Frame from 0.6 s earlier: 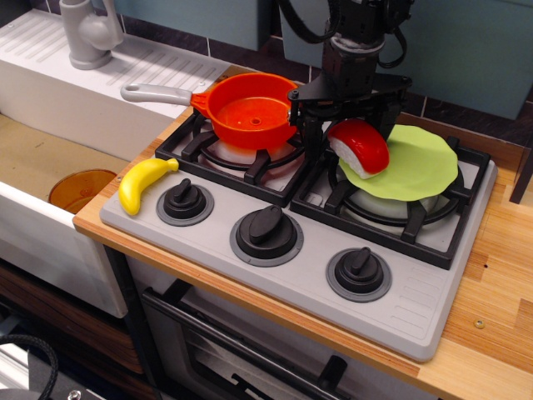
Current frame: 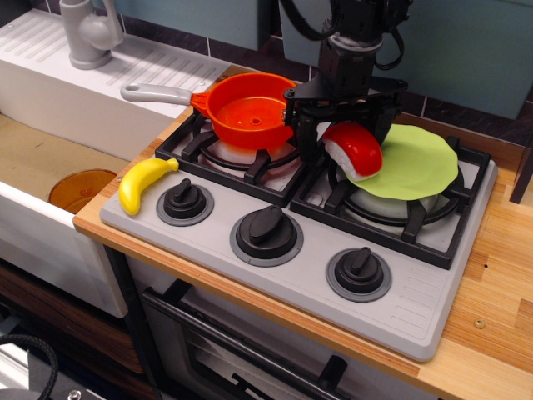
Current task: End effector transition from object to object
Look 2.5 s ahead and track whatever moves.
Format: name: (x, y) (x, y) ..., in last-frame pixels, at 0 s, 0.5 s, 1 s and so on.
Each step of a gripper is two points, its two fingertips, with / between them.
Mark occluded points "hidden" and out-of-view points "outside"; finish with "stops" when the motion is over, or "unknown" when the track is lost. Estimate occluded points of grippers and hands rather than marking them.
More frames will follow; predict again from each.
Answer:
black robot gripper: (308, 162)/(375, 148) (318, 137)/(382, 135) (278, 87)/(347, 92) (188, 57)/(262, 59) (147, 122)/(218, 121) (114, 162)/(181, 159)

